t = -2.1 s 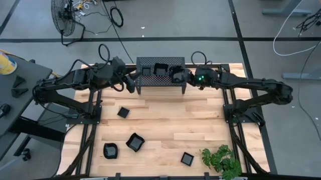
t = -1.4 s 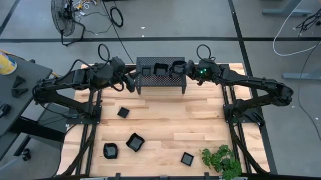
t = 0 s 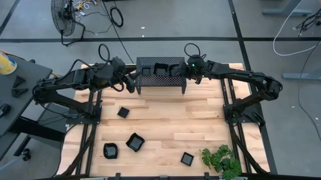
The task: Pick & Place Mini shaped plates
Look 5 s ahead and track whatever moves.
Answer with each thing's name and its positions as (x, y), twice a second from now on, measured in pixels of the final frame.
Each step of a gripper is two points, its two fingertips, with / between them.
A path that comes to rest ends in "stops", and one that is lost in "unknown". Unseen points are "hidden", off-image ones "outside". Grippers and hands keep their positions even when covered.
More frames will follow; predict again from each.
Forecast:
robot's right gripper: (180, 73)/(180, 73) (180, 73)/(181, 73) (180, 72)/(183, 74) (177, 68)/(180, 70) (179, 67)/(182, 69) (179, 69)/(182, 71) (177, 70)/(180, 71) (175, 69)/(175, 69) (176, 62)/(176, 62) (174, 66)/(174, 66) (174, 73)/(174, 73)

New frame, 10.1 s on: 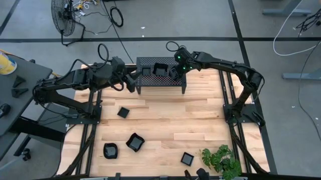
robot's left gripper: (137, 68)/(141, 72) (137, 68)/(141, 72) (137, 68)/(141, 72) (137, 68)/(141, 72) (137, 69)/(141, 73) (139, 71)/(142, 76) (140, 75)/(143, 81) (141, 78)/(144, 84) (142, 82)/(144, 88) (142, 85)/(143, 91) (142, 86)/(143, 92)
robot's right gripper: (177, 70)/(177, 70) (177, 69)/(177, 69) (177, 67)/(177, 67) (176, 65)/(176, 65) (176, 84)/(176, 84) (182, 108)/(182, 107) (187, 123)/(187, 122) (185, 145)/(188, 139) (187, 160)/(190, 153) (187, 160)/(189, 153) (189, 161)/(191, 154)

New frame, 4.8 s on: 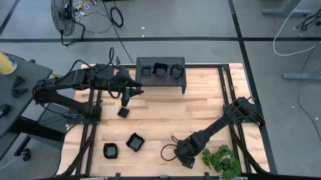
black square mini plate: (187, 159) (187, 160) (187, 160) (186, 161) (183, 160) (171, 147) (154, 124) (146, 109) (145, 107) (144, 110) (143, 113)
robot's left gripper: (142, 86)/(143, 92) (142, 86)/(143, 92) (142, 86)/(143, 92) (142, 86)/(143, 92) (142, 86)/(143, 92) (139, 84)/(140, 90) (134, 80)/(135, 86) stops
robot's right gripper: (189, 160)/(191, 153) (190, 161)/(192, 155) (190, 159)/(191, 157) (188, 160)/(189, 159) (188, 160)/(188, 160) (175, 147)/(175, 147) (157, 124)/(157, 124) (150, 111)/(150, 111) (149, 110)/(149, 110) (146, 114)/(146, 114) (143, 116)/(143, 116)

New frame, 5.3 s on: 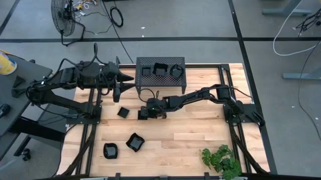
robot's left gripper: (134, 79)/(135, 85) (134, 79)/(135, 85) (134, 79)/(135, 85) (134, 79)/(135, 85) (134, 79)/(135, 85) (136, 81)/(139, 85) (136, 90)/(140, 96) (131, 98)/(138, 103) (134, 105)/(142, 108) (139, 109)/(146, 112) (136, 114)/(144, 116)
robot's right gripper: (145, 117)/(145, 117) (147, 117)/(147, 117) (147, 117)/(147, 117) (145, 118)/(148, 118) (149, 113)/(154, 112) (170, 98)/(174, 96) (178, 91)/(181, 88) (179, 91)/(183, 87) (181, 93)/(184, 89) (192, 88)/(194, 84) (197, 88)/(199, 83)

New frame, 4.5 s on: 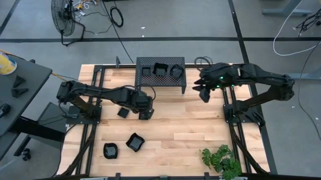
black square mini plate: (143, 115) (143, 115) (143, 115) (143, 115) (143, 115) (144, 116) (144, 116) (146, 116) (147, 115) (148, 104) (146, 85)
robot's left gripper: (139, 109)/(146, 112) (136, 114)/(144, 116) (136, 115)/(144, 115) (137, 115)/(142, 115) (138, 116)/(143, 116) (139, 116)/(142, 117) (141, 117)/(142, 117) (143, 117)/(143, 117) (144, 116)/(145, 116) (147, 107)/(147, 107) (145, 87)/(146, 87)
robot's right gripper: (192, 88)/(194, 84) (197, 88)/(199, 83) (197, 87)/(199, 82) (197, 85)/(199, 80) stops

